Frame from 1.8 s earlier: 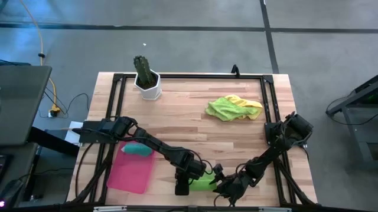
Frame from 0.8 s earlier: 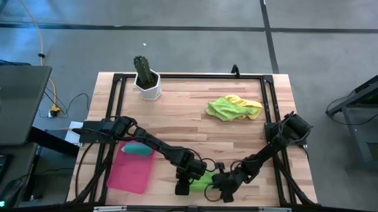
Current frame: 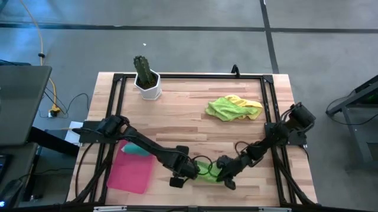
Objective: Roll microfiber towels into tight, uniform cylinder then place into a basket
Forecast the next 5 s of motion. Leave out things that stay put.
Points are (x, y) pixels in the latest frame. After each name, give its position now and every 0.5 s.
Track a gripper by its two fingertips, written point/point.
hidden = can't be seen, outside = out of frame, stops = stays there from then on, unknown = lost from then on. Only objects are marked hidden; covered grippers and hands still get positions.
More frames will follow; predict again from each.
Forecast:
rolled green towel: (208, 173) (208, 165) (209, 166) (208, 168) (204, 177) (203, 182) (208, 171) stops
robot's left gripper: (183, 166)/(182, 171) (194, 159)/(192, 165) (195, 156)/(193, 162) (195, 160)/(194, 162) (183, 182)/(183, 183) (185, 181)/(185, 181) (190, 170)/(190, 170) (190, 170)/(190, 171) (191, 170)/(191, 171) (191, 171)/(192, 171) (192, 166)/(192, 169)
robot's right gripper: (216, 180)/(216, 180) (217, 177)/(217, 177) (216, 176)/(216, 176) (216, 176)/(216, 176) (217, 180)/(216, 175) (223, 187)/(219, 180) (221, 183)/(219, 177) (221, 177)/(219, 169) (220, 176)/(218, 168) (219, 175)/(217, 167) (218, 172)/(218, 170)

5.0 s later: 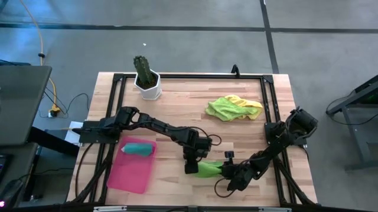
rolled green towel: (208, 169) (208, 170) (209, 170) (209, 172) (210, 174) (208, 176) (205, 177) (189, 169) (174, 161) (157, 159) (144, 157)
robot's left gripper: (192, 166)/(192, 169) (192, 157)/(191, 163) (194, 160)/(192, 167) (204, 165)/(203, 175) (204, 166)/(203, 175) (201, 174)/(201, 178) (198, 176)/(198, 177) (190, 167)/(190, 168) (168, 158)/(168, 159) (149, 154)/(149, 155) (142, 154)/(142, 155)
robot's right gripper: (218, 172)/(218, 170) (220, 174)/(219, 174) (220, 175)/(220, 175) (217, 177)/(217, 177) (216, 178)/(216, 178) (215, 181)/(215, 178) (224, 171)/(223, 163) (233, 143)/(235, 136) (235, 132)/(237, 125) (232, 131)/(234, 125) (232, 135)/(233, 128)

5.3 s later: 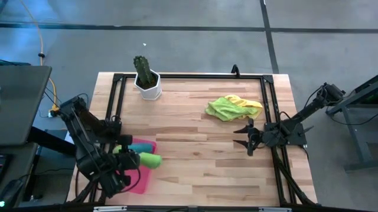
rolled green towel: (139, 157) (134, 148) (134, 147) (135, 149) (136, 151) (136, 152) (136, 156) stops
robot's left gripper: (138, 155)/(138, 156) (132, 148)/(132, 149) (135, 146)/(135, 147) (136, 152)/(136, 152) (137, 151)/(137, 152) (136, 150)/(136, 151) (137, 154)/(137, 154) (134, 156)/(134, 158) (135, 156)/(135, 160) (134, 154)/(136, 163) (148, 151)/(151, 160)

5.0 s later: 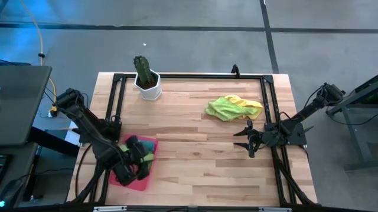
robot's left gripper: (150, 150)/(154, 160) (167, 133)/(173, 140) (183, 134)/(188, 142) (196, 131)/(200, 138) (196, 130)/(200, 139) (197, 130)/(201, 139) (200, 126)/(204, 135) (198, 121)/(203, 128) (195, 118)/(202, 124) (198, 121)/(203, 128) (199, 124)/(204, 132)
robot's right gripper: (233, 143)/(233, 136) (233, 143)/(233, 136) (233, 143)/(233, 136) (233, 143)/(233, 136) (233, 143)/(233, 136) (232, 142)/(232, 135) (231, 136)/(231, 129) (229, 118)/(231, 112) (230, 110)/(235, 106) (240, 111)/(245, 107) (240, 116)/(243, 113)

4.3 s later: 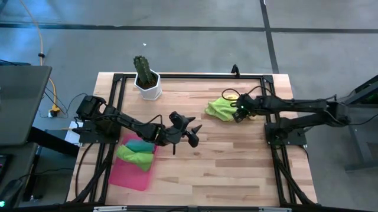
loose green towel: (228, 110) (227, 110) (227, 110) (224, 114) (220, 125) (220, 146) (217, 151) (207, 142) stops
robot's left gripper: (196, 118)/(202, 125) (199, 124)/(204, 132) (199, 124)/(204, 132) (199, 123)/(204, 132) (208, 119)/(210, 129) (213, 123)/(213, 134) (214, 129)/(212, 140) (213, 129)/(212, 139) (211, 127)/(211, 137) (209, 143)/(207, 153) (202, 146)/(201, 155)
robot's right gripper: (238, 111)/(244, 108) (239, 116)/(244, 112) (241, 115)/(241, 114) (230, 111)/(230, 111) (227, 131)/(227, 131) (231, 142)/(231, 142) (213, 133)/(213, 133) (212, 130)/(212, 130) (211, 131)/(211, 131) (211, 128)/(211, 128) (209, 127)/(209, 127)

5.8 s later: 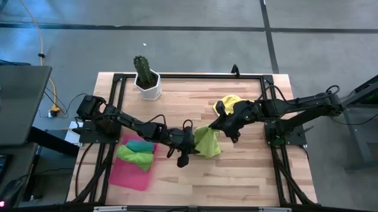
loose green towel: (206, 141) (204, 145) (205, 145) (203, 139) (200, 131) (198, 121) (198, 110) (200, 104) (201, 100) (202, 124) (200, 144)
robot's left gripper: (200, 152)/(200, 152) (198, 157)/(198, 157) (198, 157)/(198, 157) (198, 157)/(198, 157) (187, 141)/(187, 141) (179, 102)/(179, 102) (178, 97)/(178, 97) (177, 91)/(177, 91) (178, 92)/(178, 92) (183, 144)/(183, 144) (187, 171)/(187, 171)
robot's right gripper: (209, 127)/(209, 126) (214, 135)/(213, 130) (220, 139)/(220, 135) (221, 138)/(221, 137) (226, 128)/(226, 128) (226, 97)/(226, 97) (225, 91)/(225, 91) (226, 89)/(226, 89) (226, 86)/(226, 86) (227, 133)/(227, 133) (230, 152)/(230, 152)

